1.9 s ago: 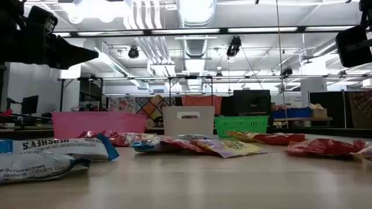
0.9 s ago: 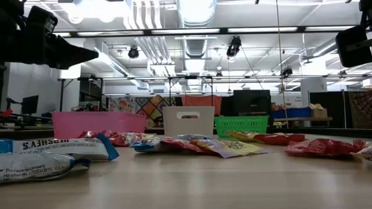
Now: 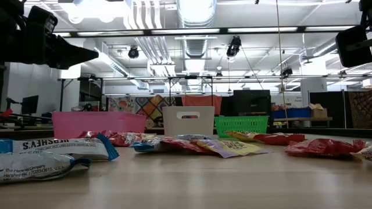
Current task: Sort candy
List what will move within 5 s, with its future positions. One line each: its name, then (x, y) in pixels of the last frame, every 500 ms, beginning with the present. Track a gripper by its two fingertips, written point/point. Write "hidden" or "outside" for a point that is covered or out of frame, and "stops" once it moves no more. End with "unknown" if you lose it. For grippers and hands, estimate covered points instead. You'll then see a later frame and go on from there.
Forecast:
robot's left gripper: (97, 55)/(97, 55) (97, 56)/(97, 56) (97, 56)/(97, 55) (96, 34)/(96, 34) (107, 40)/(107, 40) (121, 66)/(121, 66) (130, 49)/(130, 49) (129, 40)/(129, 40) (131, 38)/(131, 38) (131, 40)/(131, 40) (132, 27)/(132, 27)
robot's right gripper: outside outside outside outside (291, 73)/(292, 75) (287, 59)/(287, 62) (269, 62)/(270, 65) (260, 95)/(263, 97) (239, 108)/(250, 113) (237, 130)/(247, 130) (242, 140)/(244, 140)

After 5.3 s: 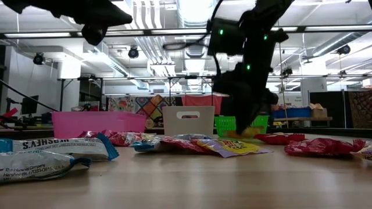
yellow candy packet: (244, 133) (206, 81) (187, 84) hidden hidden hidden hidden hidden hidden hidden hidden
white and blue Hershey's bar: hidden hidden hidden hidden hidden hidden hidden hidden (14, 132) (47, 100) (88, 79)
robot's left gripper: (130, 19)/(130, 19) (124, 22)/(124, 22) (121, 23)/(121, 23) (119, 27)/(119, 27) (99, 38)/(99, 38) (17, 74)/(17, 74) outside outside outside (40, 89)/(40, 89) (101, 76)/(101, 76)
robot's right gripper: (239, 129)/(239, 129) (202, 78)/(202, 78) (184, 85)/(184, 85) (183, 91)/(188, 93) (181, 64)/(185, 71) (196, 35)/(198, 45) (199, 32)/(200, 42) (199, 32)/(200, 42) (199, 33)/(200, 42) (206, 31)/(206, 41) (206, 35)/(207, 44)

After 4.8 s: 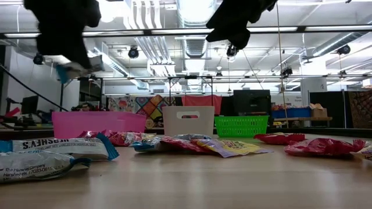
white and blue Hershey's bar: (80, 69) (96, 89) hidden hidden hidden hidden hidden hidden hidden hidden hidden
red Skittles packet: (279, 139) (279, 139) (279, 139) (279, 139) (279, 139) (279, 139) (279, 139) (279, 139) (279, 139) (279, 138) (256, 102)
robot's left gripper: (89, 69)/(89, 68) (106, 93)/(106, 93) (114, 118)/(115, 118) (117, 123)/(118, 123) (116, 123)/(118, 123) (116, 122)/(118, 121) (112, 99)/(114, 97) (128, 57)/(129, 52) (131, 38)/(131, 32) (133, 46)/(133, 40) (136, 60)/(136, 55)
robot's right gripper: (208, 29)/(207, 40) (207, 37)/(209, 46) (207, 38)/(209, 47) (207, 38)/(209, 47) (207, 39)/(209, 47) (207, 39)/(209, 48) (236, 64)/(241, 72) (272, 106)/(279, 109) (285, 139)/(290, 138) (283, 144)/(284, 144) (257, 100)/(257, 100)

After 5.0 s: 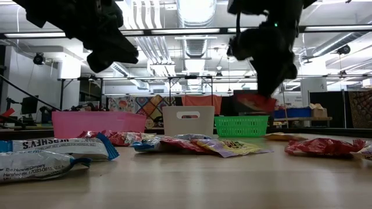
red Skittles packet: (256, 102) (243, 96) hidden hidden hidden hidden hidden hidden hidden hidden hidden
red Skittles packet: hidden hidden hidden hidden hidden hidden hidden hidden hidden (130, 33) (133, 86)
robot's left gripper: (136, 60)/(136, 55) (140, 53)/(140, 47) (139, 54)/(139, 49) (105, 72)/(107, 65) outside outside outside outside (16, 103)/(16, 103) outside (143, 15)/(143, 15)
robot's right gripper: (257, 100)/(257, 100) (243, 99)/(243, 99) (239, 102)/(244, 102) (233, 76)/(237, 78) (221, 66)/(224, 69) (221, 66)/(224, 68) (221, 66)/(224, 68) (221, 66)/(224, 68) (219, 63)/(222, 66) (193, 33)/(191, 35) (175, 33)/(173, 35)

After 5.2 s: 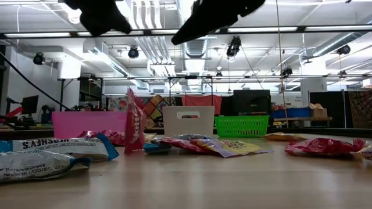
red Skittles packet: (135, 122) (135, 122) (135, 122) (130, 121) (126, 120) (142, 104) (171, 78) (220, 95) (231, 109) hidden hidden
robot's left gripper: (126, 32)/(126, 32) (96, 79)/(95, 77) (90, 94)/(87, 86) (87, 95)/(85, 87) (89, 95)/(86, 87) (87, 95)/(85, 87) (79, 74)/(75, 65) (83, 68)/(80, 59) (83, 68)/(79, 59) (78, 69)/(75, 59) (17, 102)/(21, 93)
robot's right gripper: (175, 41)/(173, 44) (165, 76)/(166, 77) (148, 91)/(142, 83) (142, 114)/(133, 107) (136, 107)/(132, 105) (135, 91)/(135, 91) (184, 68)/(184, 68) (232, 90)/(232, 90) (233, 104)/(233, 105) (231, 95)/(235, 96) (217, 72)/(219, 75)

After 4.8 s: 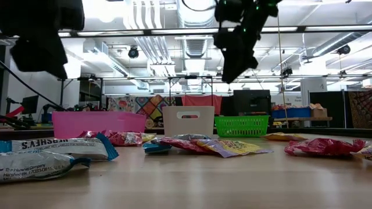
white and blue Hershey's bar: (59, 149) (59, 149) (59, 149) (55, 147) (38, 147) (26, 147) stops
white wrapped candy bar: hidden hidden hidden hidden hidden hidden hidden hidden hidden (24, 112) (76, 91)
robot's left gripper: (62, 77)/(62, 66) outside (5, 122)/outside (7, 149)/outside outside outside outside outside outside (1, 81)/(1, 81) (101, 53)/(101, 53)
robot's right gripper: (223, 80)/(226, 82) (211, 60)/(213, 65) (214, 54)/(215, 60) (222, 48)/(222, 56) (224, 44)/(224, 52) (224, 44)/(223, 52) (221, 44)/(221, 51) (221, 43)/(221, 51) (221, 43)/(221, 51) (220, 42)/(220, 50) (211, 38)/(212, 46)

